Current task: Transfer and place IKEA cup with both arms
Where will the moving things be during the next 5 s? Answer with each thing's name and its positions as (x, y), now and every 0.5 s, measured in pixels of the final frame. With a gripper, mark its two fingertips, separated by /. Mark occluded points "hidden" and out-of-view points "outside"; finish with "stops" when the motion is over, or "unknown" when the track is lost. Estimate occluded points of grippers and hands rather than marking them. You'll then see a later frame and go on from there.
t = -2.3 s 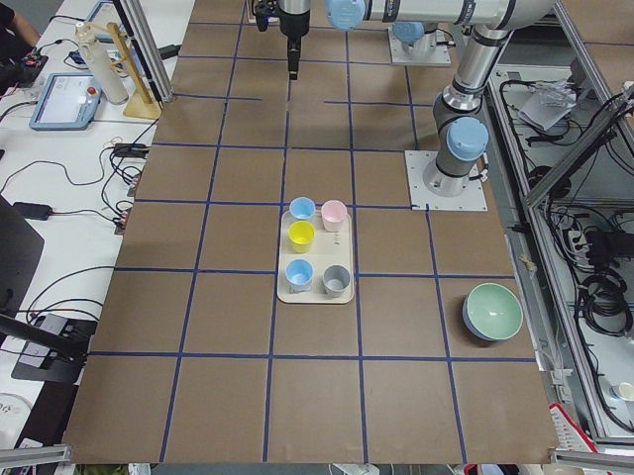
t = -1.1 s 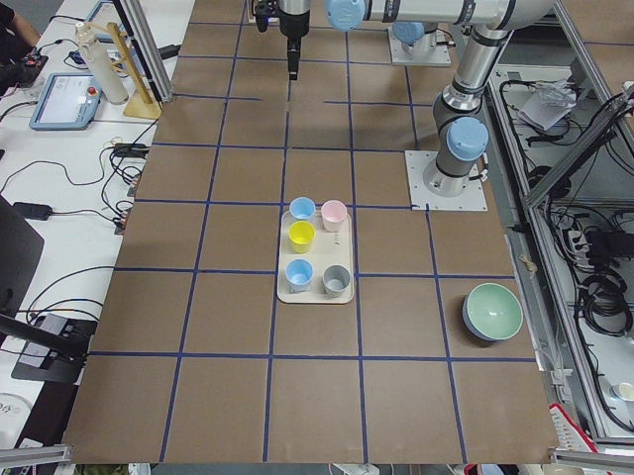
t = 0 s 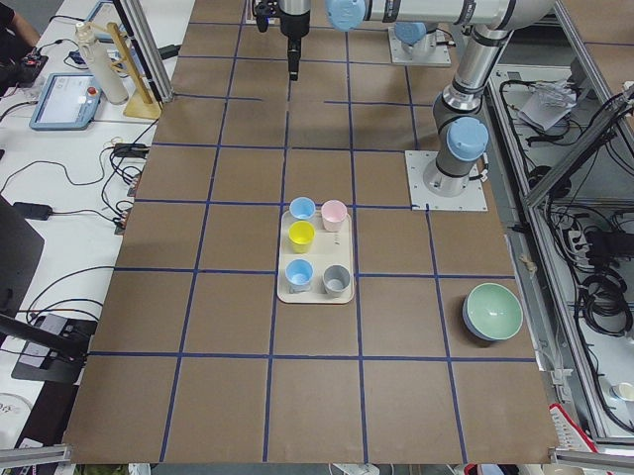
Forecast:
robot's left gripper: (294, 81)/(294, 61) (294, 81)/(294, 61) (294, 81)/(295, 61) (293, 83)/(294, 63) (292, 91)/(291, 65) (294, 84)/(290, 54) (294, 59)/(288, 27) (291, 29)/outside (292, 14)/outside (292, 5)/outside (285, 2)/outside

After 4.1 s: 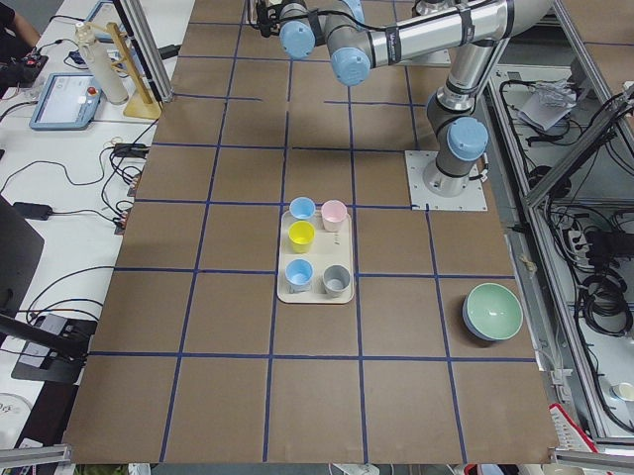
cream plastic cup: hidden hidden hidden hidden hidden hidden hidden hidden (283, 79) (303, 140) (322, 196)
robot's left gripper: (293, 13)/outside (290, 4)/outside (284, 1)/outside outside outside outside outside (283, 16)/(283, 15) (283, 70)/(283, 69) (300, 139)/(300, 138) (336, 199)/(336, 198)
robot's right gripper: outside outside outside outside/(288, 1) outside/(288, 0) outside/(288, 1) outside outside outside/(304, 4) outside outside

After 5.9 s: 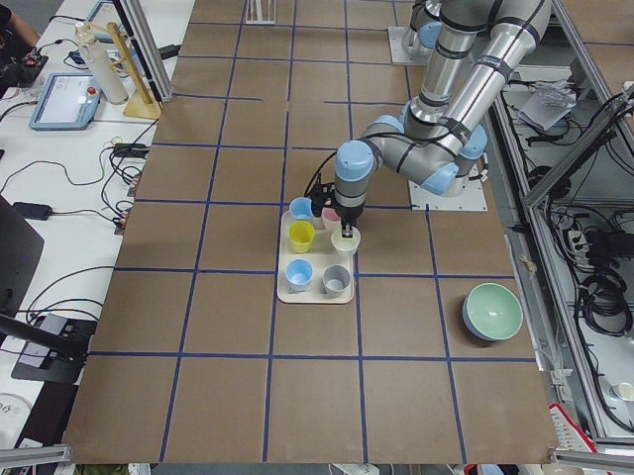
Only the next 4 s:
robot's left gripper: (346, 233)/(346, 232) (345, 237)/(345, 236) (342, 237)/(342, 236) (339, 237)/(339, 236) (338, 244)/(338, 231) (331, 239)/(333, 214) (314, 203)/(318, 177) (299, 142)/(303, 119) (307, 95)/(307, 75)

